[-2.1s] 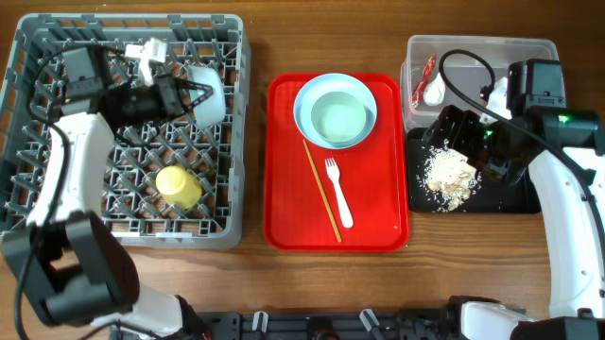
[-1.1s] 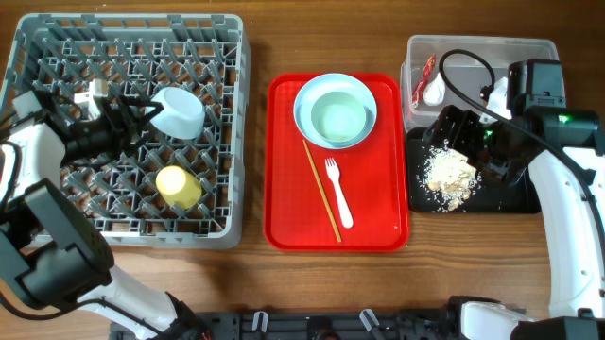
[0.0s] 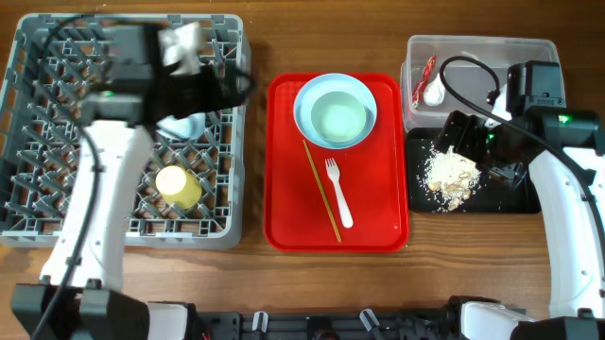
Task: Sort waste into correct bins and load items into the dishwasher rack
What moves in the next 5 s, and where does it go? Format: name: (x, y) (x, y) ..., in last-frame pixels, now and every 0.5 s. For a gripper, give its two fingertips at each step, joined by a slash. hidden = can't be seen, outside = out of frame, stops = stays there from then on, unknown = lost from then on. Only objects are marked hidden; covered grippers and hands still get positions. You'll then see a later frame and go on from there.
pale green bowl: (338, 117) (338, 117) (338, 117) (337, 116) (335, 116) (333, 109) (285, 76) (224, 54) (203, 55) (194, 61) (184, 66)
robot's left gripper: (218, 87)/(259, 80) (303, 80)/(350, 88) (328, 121)/(365, 132) (336, 131)/(349, 134) (342, 129)/(342, 129) (342, 123)/(342, 124) (311, 68)/(311, 68) (218, 40)/(218, 40) (204, 43)/(204, 43) (186, 53)/(186, 52) (145, 72)/(143, 54)

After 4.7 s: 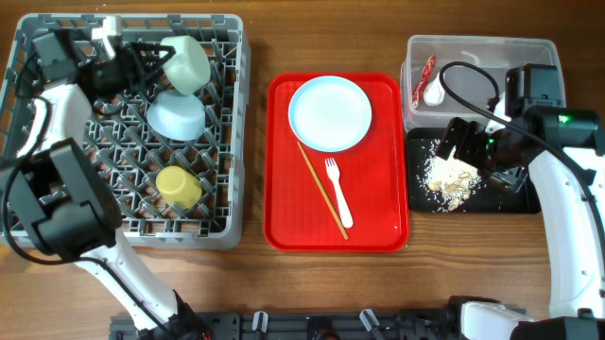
wooden chopstick: (322, 191) (322, 191) (322, 191) (322, 191) (322, 191) (322, 191) (320, 191) (315, 192) (309, 192) (285, 168) (238, 126)
robot's left gripper: (173, 61)/(173, 52) (125, 79)/(121, 56) (123, 84)/(139, 53) (239, 130)/(282, 115) (286, 171)/(331, 161) (293, 191)/(336, 183) (289, 199)/(331, 191) (302, 199)/(316, 196) (308, 197)/(308, 197) (291, 176)/(291, 176) (226, 120)/(226, 120)

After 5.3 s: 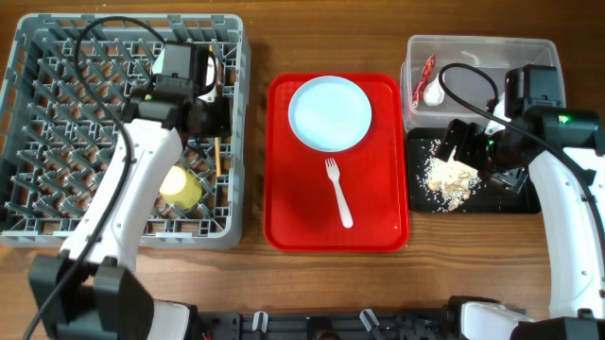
wooden chopstick: (216, 116) (229, 141) stops
white plastic fork: (339, 193) (339, 193) (339, 193) (339, 193) (337, 194) (332, 198) (327, 201) (321, 205) stops
robot's left gripper: (216, 119)/(217, 119) (212, 128)/(225, 129) (240, 122)/(264, 122) (307, 156)/(331, 154) (322, 169)/(346, 170) (320, 171)/(333, 171) (323, 176)/(331, 176) (314, 178)/(325, 178) (267, 127)/(277, 126) (296, 162)/(316, 160) (305, 187)/(326, 186)

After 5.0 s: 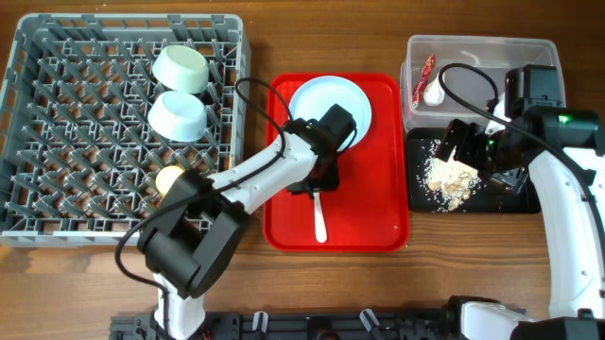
white plastic fork: (318, 206) (316, 206) (314, 207) (313, 204) (299, 179) (237, 135) (214, 133) (217, 139) stops
robot's left gripper: (305, 187)/(326, 185) (304, 188)/(325, 187) (308, 187)/(317, 187) (309, 186)/(314, 186) (298, 160)/(305, 159) (227, 103)/(231, 102) (209, 105)/(213, 105) (201, 114)/(229, 113) (262, 98)/(293, 100) (332, 136)/(356, 150) (329, 158)/(339, 165)

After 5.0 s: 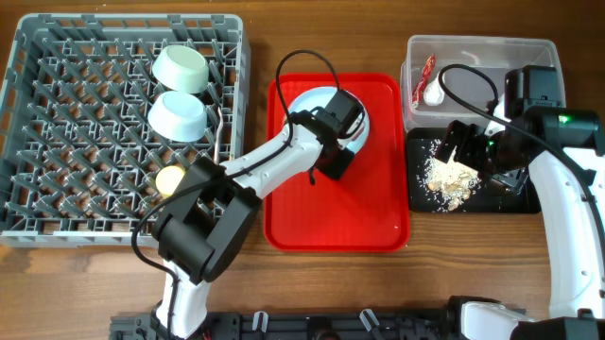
light blue plate: (327, 124) (305, 133) (302, 133) (294, 104) (232, 74) (230, 84) (228, 94) stops
robot's left gripper: (329, 160)/(337, 166) (333, 164)/(333, 164) (335, 157)/(335, 157) (325, 107)/(325, 107) (248, 64)/(248, 64) (238, 71)/(238, 71) (201, 87)/(227, 68) (160, 125)/(201, 100) (158, 164)/(203, 141) (170, 180)/(218, 167) (166, 186)/(215, 175)
robot's right gripper: (438, 154)/(485, 176) (438, 154)/(485, 176) (438, 154)/(485, 176) (438, 154)/(485, 176) (438, 154)/(485, 176) (438, 154)/(485, 176) (438, 153)/(485, 175) (409, 118)/(453, 128) (407, 129)/(454, 136) (435, 166)/(488, 171) (438, 176)/(491, 181)

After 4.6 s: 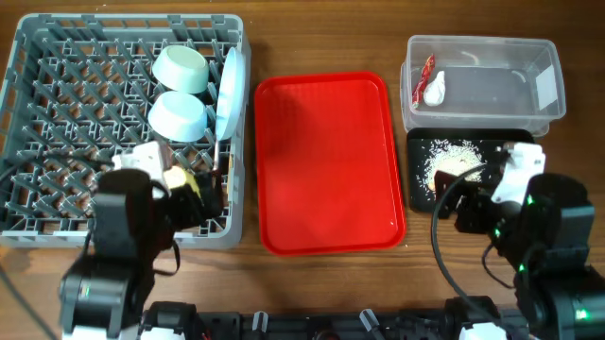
robot's left gripper: (169, 185)/(217, 174) (166, 186)/(215, 176) (166, 187)/(215, 176) (166, 187)/(215, 176) (167, 187)/(215, 177) (167, 187)/(216, 177) (167, 187)/(215, 177) (167, 187)/(215, 177) (167, 187)/(215, 177) (158, 190)/(204, 180) (162, 174)/(209, 175)
robot's right gripper: (438, 174)/(491, 180) (437, 175)/(490, 181) (433, 176)/(486, 181) (441, 174)/(494, 174) (437, 168)/(487, 164) (423, 175)/(472, 171) stops

